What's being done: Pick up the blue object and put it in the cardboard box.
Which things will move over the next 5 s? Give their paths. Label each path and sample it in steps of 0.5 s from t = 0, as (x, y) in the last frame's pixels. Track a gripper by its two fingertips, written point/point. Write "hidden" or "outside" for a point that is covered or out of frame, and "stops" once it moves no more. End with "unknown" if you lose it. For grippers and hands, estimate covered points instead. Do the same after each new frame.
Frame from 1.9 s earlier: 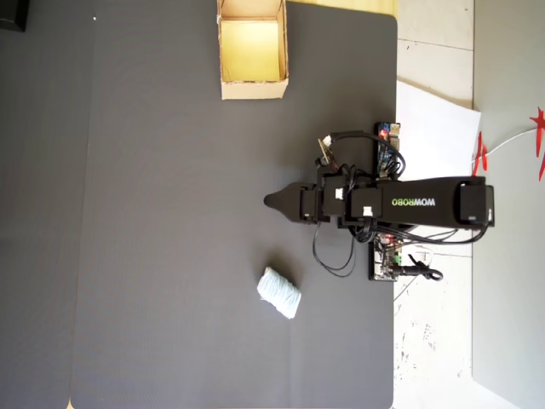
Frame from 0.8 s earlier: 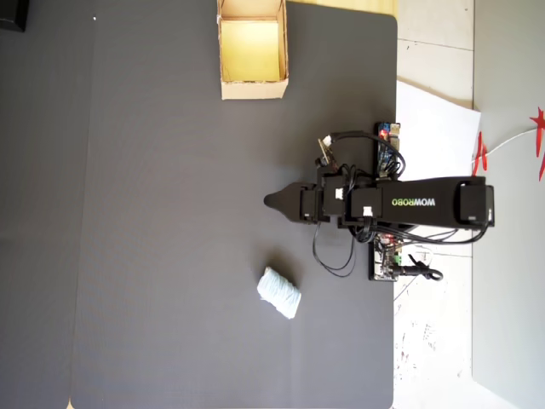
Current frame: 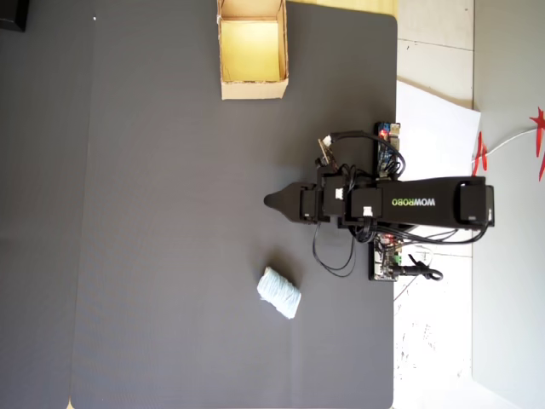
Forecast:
light blue yarn spool: (279, 292) (279, 292) (279, 292) (279, 292) (279, 292) (279, 292) (279, 292) (279, 292) (276, 292) (276, 269) (269, 234)
black robot gripper: (265, 200)/(268, 201) (265, 200)/(268, 201) (269, 228)/(272, 227) (274, 256)/(276, 252) (279, 276)/(280, 271) (282, 291)/(288, 276) (275, 304)/(291, 281) (271, 307)/(289, 286) (266, 305)/(284, 286) (267, 280)/(284, 266) (259, 241)/(277, 234)

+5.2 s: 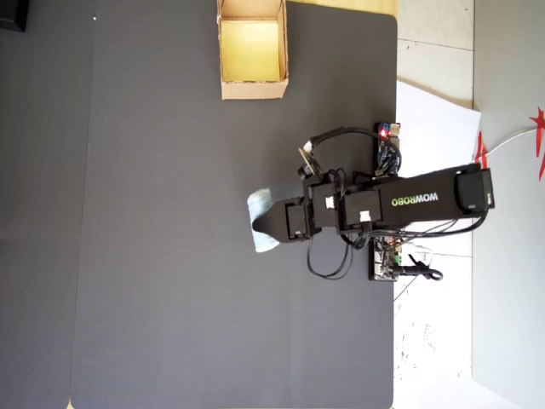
light blue yarn spool: (263, 221) (263, 164) (262, 107) (261, 61) (260, 58) stops
black robot gripper: (253, 226)/(271, 222) (254, 161)/(269, 167) (254, 97)/(267, 112) (255, 42)/(265, 66) (257, 25)/(264, 58) (253, 43)/(258, 76) (238, 113)/(246, 134) (249, 196)/(253, 198) (261, 204)/(264, 205) stops

